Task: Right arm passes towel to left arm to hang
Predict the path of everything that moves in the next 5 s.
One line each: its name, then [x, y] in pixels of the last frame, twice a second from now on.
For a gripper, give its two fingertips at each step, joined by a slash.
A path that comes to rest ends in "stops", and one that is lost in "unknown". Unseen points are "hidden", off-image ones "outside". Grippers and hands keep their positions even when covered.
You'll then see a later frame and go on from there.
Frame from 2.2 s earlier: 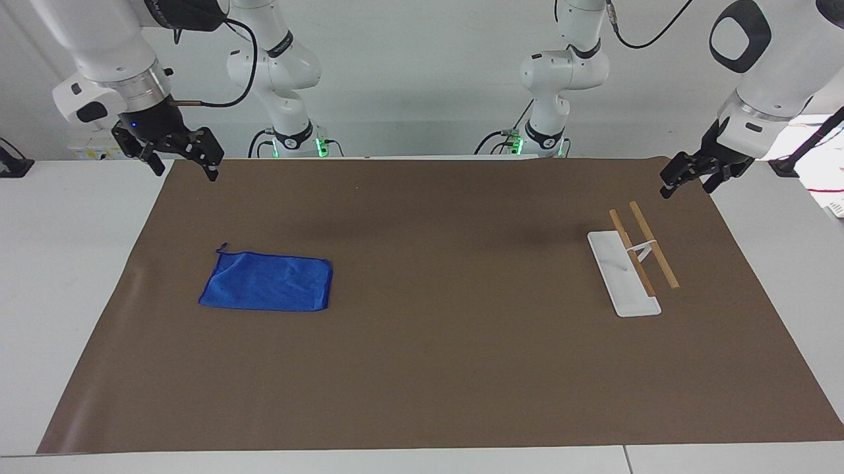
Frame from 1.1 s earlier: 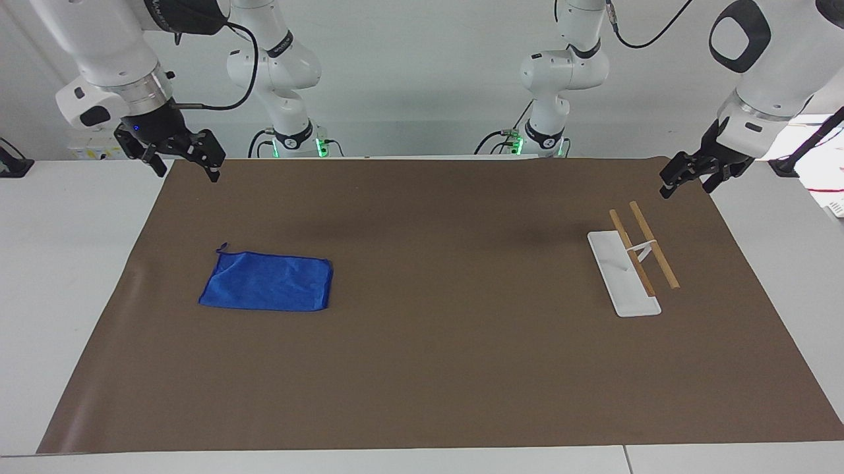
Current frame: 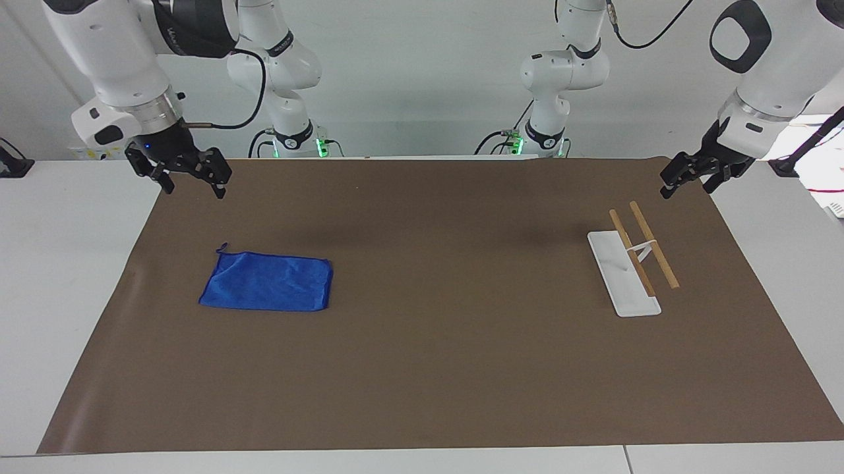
blue towel: [266, 282] [266, 282] [266, 282] [266, 282] [275, 283] [293, 276] [344, 258] [453, 238] [512, 217] [534, 205] [543, 199]
robot's left gripper: [667, 195]/[706, 190] [667, 195]/[706, 190] [667, 195]/[706, 190] [667, 195]/[706, 190] [667, 195]/[706, 190] [667, 195]/[706, 190] [665, 194]/[704, 189] [658, 188]/[698, 184] [644, 193]/[678, 187] [603, 225]/[619, 208] [570, 232]/[569, 203]
robot's right gripper: [171, 190]/[219, 194] [200, 239]/[241, 243] [221, 268]/[257, 271] [229, 276]/[262, 279] [246, 278]/[256, 278] [267, 256]/[269, 256] [341, 230]/[342, 230] [449, 219]/[450, 219] [511, 199]/[511, 199] [536, 181]/[537, 182] [541, 179]/[541, 180]

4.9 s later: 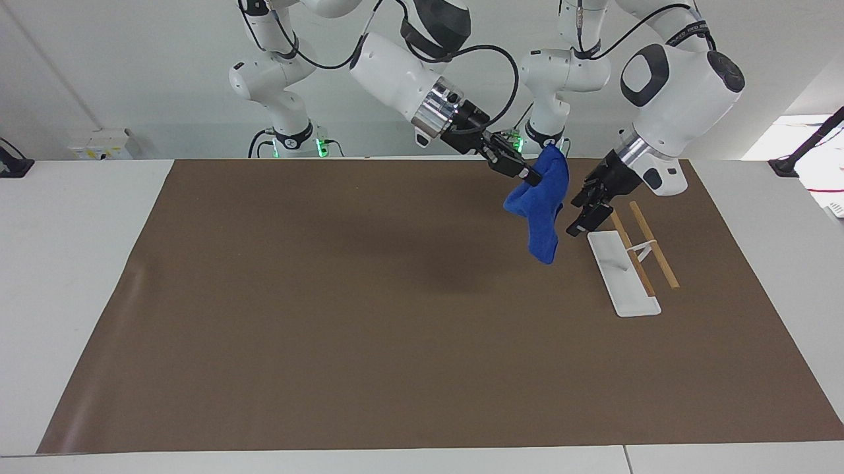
blue towel: [542, 200] [546, 198] [546, 198] [548, 200] [553, 202] [587, 237] [599, 248] [617, 249] [649, 250] [659, 246] [653, 251]
robot's left gripper: [573, 233]/[576, 207] [564, 228]/[555, 196] [564, 228]/[552, 201] [562, 226]/[562, 225] [571, 230]/[570, 229] [602, 236]/[601, 235] [629, 239]/[629, 238] [646, 245]/[646, 243] [707, 234]/[706, 233] [710, 232]/[709, 231] [703, 239]/[702, 238]
robot's right gripper: [538, 181]/[538, 182] [543, 177]/[544, 178] [544, 177]/[544, 177] [544, 176]/[544, 177] [544, 177]/[544, 177] [524, 189]/[531, 194] [424, 248]/[453, 251] [307, 265]/[350, 270] [219, 223]/[265, 228] [158, 177]/[205, 182] [167, 173]/[214, 179]

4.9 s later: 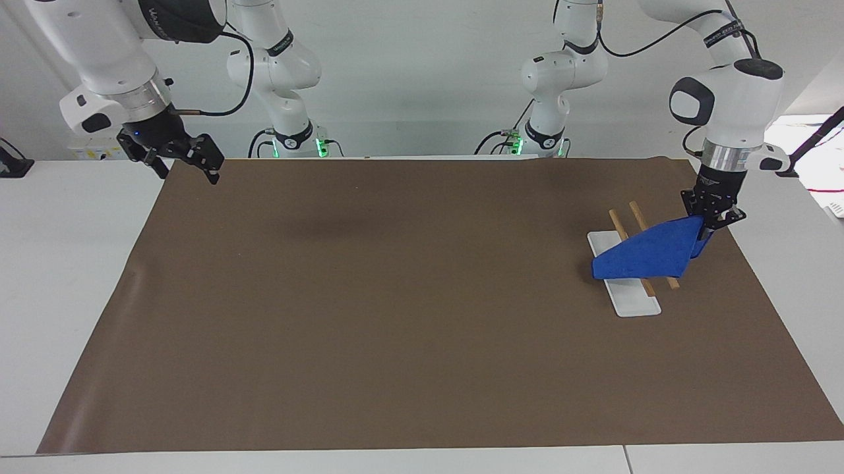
blue towel: [653, 250] [651, 254] [642, 261] stops
robot's left gripper: [703, 238]/[702, 237] [698, 244]/[697, 243] [715, 250]/[696, 240] [759, 252]/[719, 230] [737, 271]/[711, 246] [730, 275]/[721, 251] [690, 253]/[716, 235] [657, 215]/[698, 206] [645, 199]/[688, 194] stops

